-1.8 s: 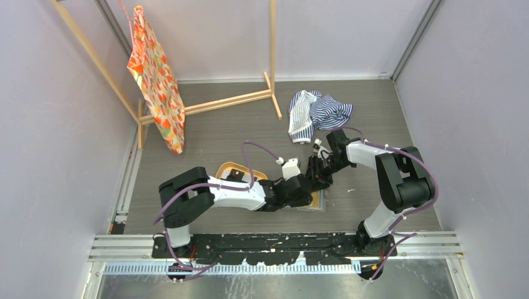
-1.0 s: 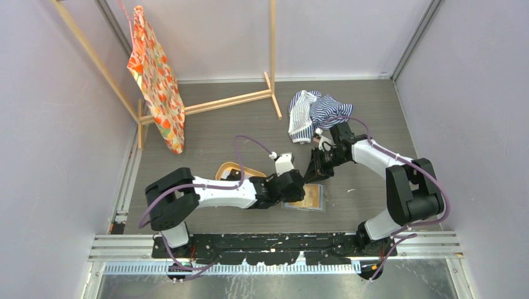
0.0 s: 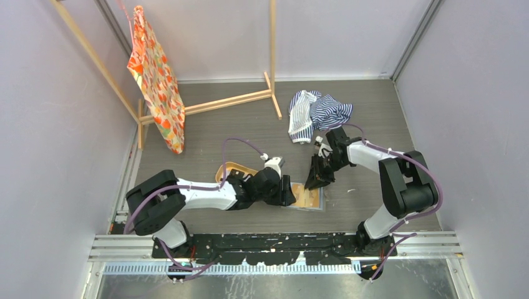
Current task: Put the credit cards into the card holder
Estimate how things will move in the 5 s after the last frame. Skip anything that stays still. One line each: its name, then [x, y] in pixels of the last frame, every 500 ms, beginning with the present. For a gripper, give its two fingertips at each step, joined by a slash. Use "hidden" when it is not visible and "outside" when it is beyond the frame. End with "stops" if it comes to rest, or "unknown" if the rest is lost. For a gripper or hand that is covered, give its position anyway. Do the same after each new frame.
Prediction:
robot's left gripper: [284, 197]/[295, 199] [285, 199]/[295, 199] [288, 199]/[298, 199] [285, 189]/[294, 191] [268, 177]/[284, 179] [279, 192]/[289, 192] [284, 200]/[294, 201] stops
robot's right gripper: [306, 187]/[309, 188] [302, 188]/[305, 190] [297, 188]/[300, 190] [302, 170]/[304, 168] [305, 191]/[305, 191] [305, 196]/[305, 195] stops

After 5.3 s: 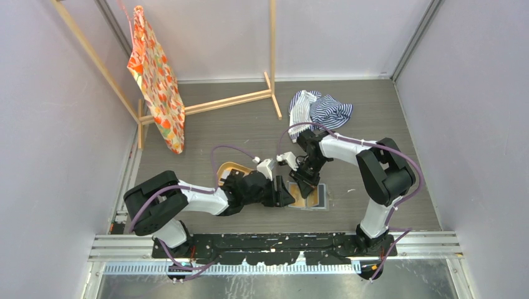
robot's left gripper: [284, 199]/[294, 199] [287, 199]/[295, 199] [288, 200]/[295, 200] [292, 199]/[295, 199] [298, 195]/[302, 196] [302, 196]/[306, 196] [304, 196]/[308, 196] stops
robot's right gripper: [304, 197]/[304, 196] [304, 197]/[304, 196] [304, 197]/[304, 196] [304, 197]/[305, 195] [307, 190]/[308, 187] [303, 182]/[308, 181] [301, 184]/[307, 183] [303, 184]/[309, 183] [305, 183]/[311, 182] [305, 175]/[312, 176] [306, 177]/[312, 178]

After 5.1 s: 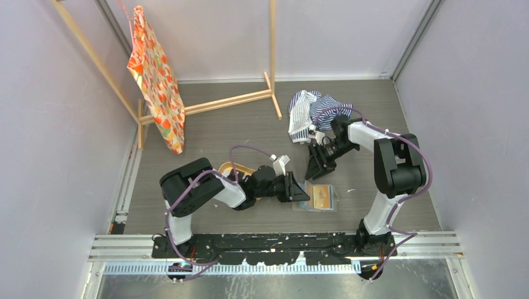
card holder with clear sleeves: [315, 197] [315, 197] [315, 197] [317, 197] [318, 197] [319, 197] [319, 197] [321, 198] [322, 198] [315, 196] [299, 189]
robot's left gripper: [307, 197]/[309, 197] [310, 194]/[313, 193] [311, 194]/[313, 193] [312, 194]/[313, 194] [314, 193]/[314, 193] [314, 193]/[314, 193] [314, 193]/[314, 193] [313, 193]/[314, 193] [313, 193]/[314, 193] [307, 192]/[308, 191] [297, 185]/[297, 185]
robot's right gripper: [306, 178]/[312, 178] [308, 178]/[314, 179] [312, 176]/[317, 176] [314, 178]/[319, 178] [311, 181]/[317, 179] [311, 181]/[317, 179] [313, 185]/[319, 182] [315, 185]/[321, 183] [319, 185]/[323, 183] [320, 179]/[324, 177] [309, 182]/[312, 181]

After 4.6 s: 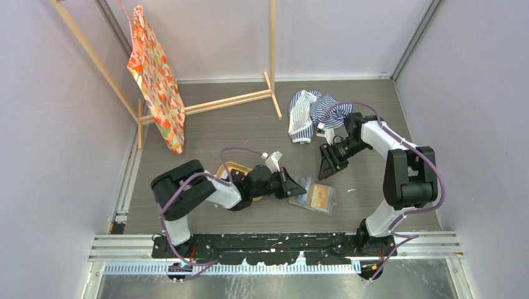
card holder with clear sleeves: [312, 195] [296, 188] [296, 188] [296, 188] [299, 184] stops
robot's left gripper: [305, 189]/[305, 189] [297, 186]/[298, 186] [298, 187]/[298, 187] [294, 185]/[294, 185] [276, 186]/[280, 185] [262, 171]/[276, 171] [236, 171]/[254, 174] [227, 175]/[248, 181] [224, 180]/[245, 189] [226, 178]/[248, 186] [227, 179]/[247, 184]
robot's right gripper: [319, 179]/[323, 177] [307, 182]/[309, 182] [303, 175]/[307, 178] [303, 180]/[303, 180] [310, 176]/[310, 176] [315, 175]/[318, 175] [318, 167]/[321, 164] [316, 168]/[318, 166] stops

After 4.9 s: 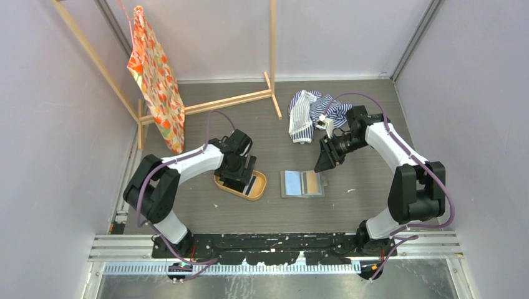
black credit card: [239, 183] [241, 184] [245, 185] [249, 186] [253, 187] [255, 189] stops
robot's left gripper: [228, 179]/[247, 184] [231, 180]/[250, 182] [237, 180]/[254, 178] [240, 181]/[253, 178] [243, 184]/[253, 180] [249, 185]/[255, 182] [244, 184]/[256, 179] [245, 183]/[258, 180] [249, 186]/[259, 183] [253, 184]/[262, 180] [249, 181]/[262, 178]
robot's right gripper: [315, 170]/[318, 168] [312, 171]/[314, 169] [286, 176]/[287, 174] [262, 179]/[264, 177] [262, 176]/[265, 175] [265, 173]/[268, 172] stops

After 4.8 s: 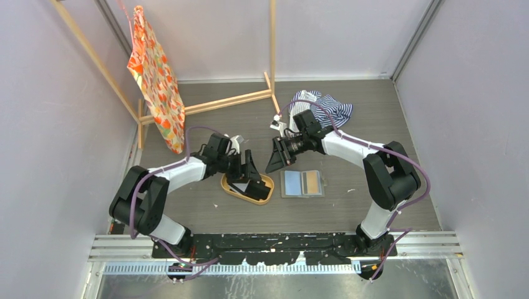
orange oval tray: [247, 188] [247, 188] [246, 190] [245, 192] [246, 192] [245, 194] [244, 197] [243, 203] stops
black credit card: [258, 191] [258, 191] [257, 193] [258, 194] [259, 193] [257, 195] [255, 198] [252, 205] [251, 205] [251, 205] [253, 196]
robot's left gripper: [247, 182]/[261, 179] [249, 183]/[262, 180] [248, 186]/[260, 184] [248, 189]/[258, 185] [252, 184]/[258, 181] [257, 186]/[262, 184] [257, 188]/[261, 185] [254, 194]/[259, 191] [251, 197]/[257, 195] [253, 200]/[254, 199] [248, 193]/[248, 193]
robot's right gripper: [267, 171]/[269, 170] [276, 184]/[277, 182] [275, 195]/[276, 194] [272, 194]/[273, 192] [274, 194]/[275, 193] [271, 191]/[272, 190] [271, 188]/[273, 186] [272, 184]/[273, 183] [272, 183]/[274, 182] [272, 183]/[274, 182] [276, 177]/[277, 175]

